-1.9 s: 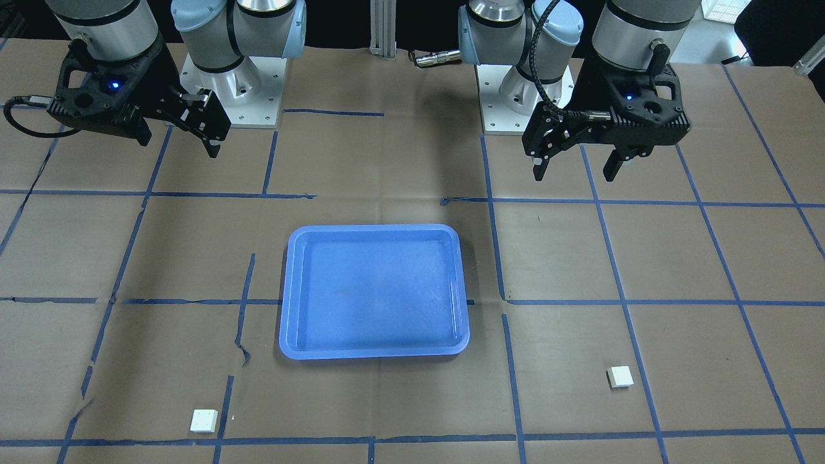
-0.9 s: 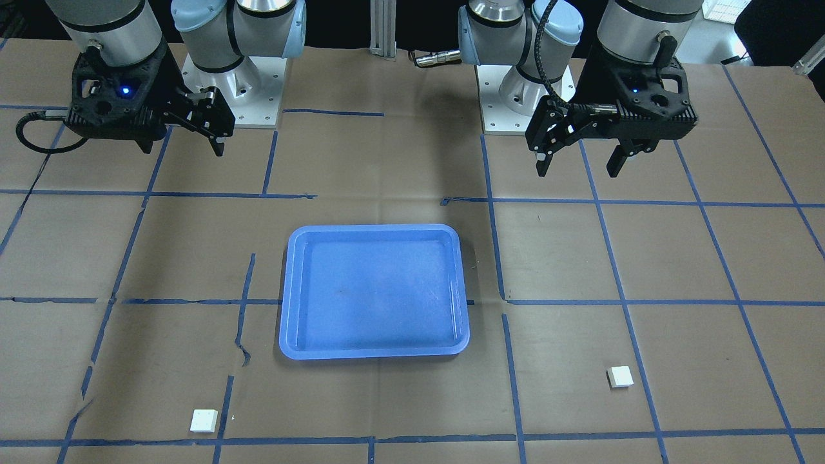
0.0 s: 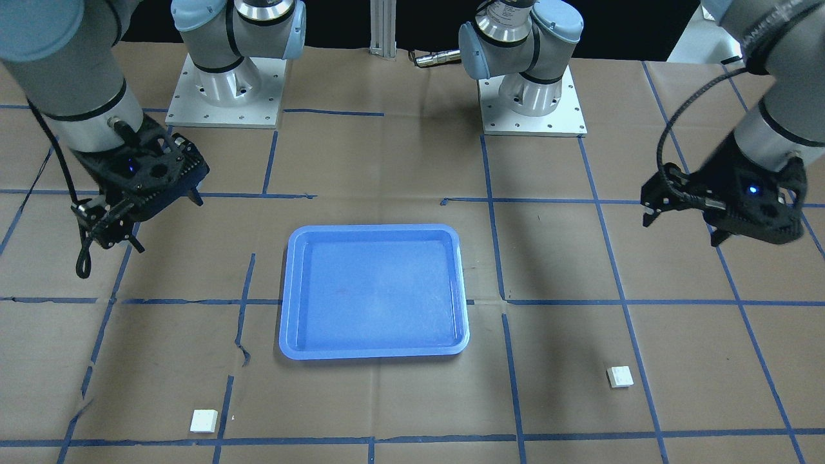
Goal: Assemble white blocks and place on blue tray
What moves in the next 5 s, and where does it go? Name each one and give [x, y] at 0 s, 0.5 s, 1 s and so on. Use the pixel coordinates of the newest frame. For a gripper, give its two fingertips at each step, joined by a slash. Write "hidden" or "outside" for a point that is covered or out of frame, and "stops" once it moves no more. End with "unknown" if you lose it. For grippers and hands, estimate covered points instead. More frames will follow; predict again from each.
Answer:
white block: [204, 420] [204, 420] [204, 420] [204, 420] [204, 420] [204, 420] [204, 420] [204, 420] [202, 418] [201, 417] [186, 407]
white block: [620, 376] [620, 376] [620, 376] [620, 376] [621, 380] [573, 357] [513, 327] [453, 297] [423, 295] [393, 293] [388, 288]
robot's left gripper: [706, 241]/[644, 224] [719, 362]/[668, 323] [682, 411]/[646, 363] [644, 410]/[620, 361] [630, 399]/[615, 365] [628, 390]/[620, 371] [546, 361]/[542, 341] [446, 301]/[445, 283] [408, 295]/[407, 277] [390, 297]/[390, 280] [389, 299]/[389, 272]
robot's right gripper: [197, 205]/[143, 246] [151, 266]/[112, 326] [134, 339]/[110, 409] [149, 373]/[132, 441] [175, 381]/[161, 444] [195, 385]/[182, 444] [205, 384]/[194, 441] [209, 385]/[200, 435] [211, 398]/[206, 425] [206, 405]/[202, 427] [191, 398]/[185, 421]

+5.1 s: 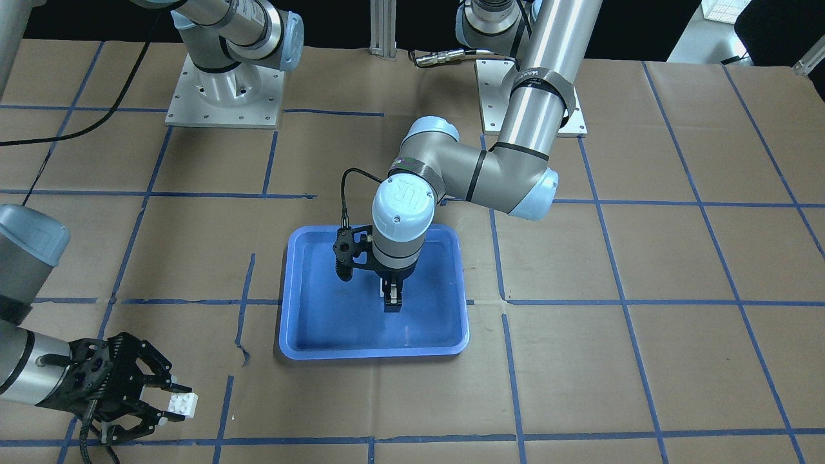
white block: [183, 405] [208, 371] [233, 336] [287, 309] [354, 292] [362, 293] [369, 292] [372, 289] stops
robot's left gripper: [389, 300]/[389, 270] [401, 294]/[397, 255] [454, 264]/[440, 222] [504, 227]/[483, 186] [526, 225]/[497, 182] [557, 220]/[512, 189] [574, 205]/[517, 192] [574, 192]/[516, 189] [573, 190]/[515, 186] [575, 191]/[516, 188] [580, 183]/[520, 181]
robot's right gripper: [189, 393]/[183, 416] [200, 357]/[193, 379] [236, 319]/[229, 338] [308, 299]/[302, 317] [361, 283]/[357, 299] [371, 287]/[367, 303] [373, 285]/[369, 300] [378, 279]/[375, 295] stops

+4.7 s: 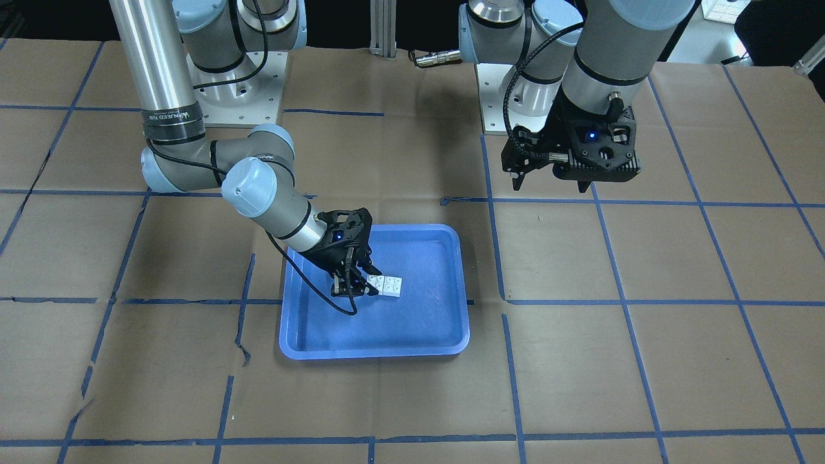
robot's left gripper: [576, 189]/[517, 186] [580, 177]/[519, 175] [583, 174]/[521, 171] [586, 174]/[524, 172] [586, 174]/[524, 171] [587, 174]/[525, 172] [592, 176]/[529, 173] [593, 176]/[530, 173] [594, 172]/[532, 170] stops
robot's right gripper: [379, 276]/[376, 292] [379, 277]/[376, 292] [379, 276]/[376, 292] [379, 273]/[375, 295] [377, 263]/[367, 302] [360, 248]/[344, 292] [318, 237]/[282, 277] [254, 219]/[197, 247] [208, 188]/[138, 201] [207, 166]/[138, 163] [220, 157]/[154, 150]

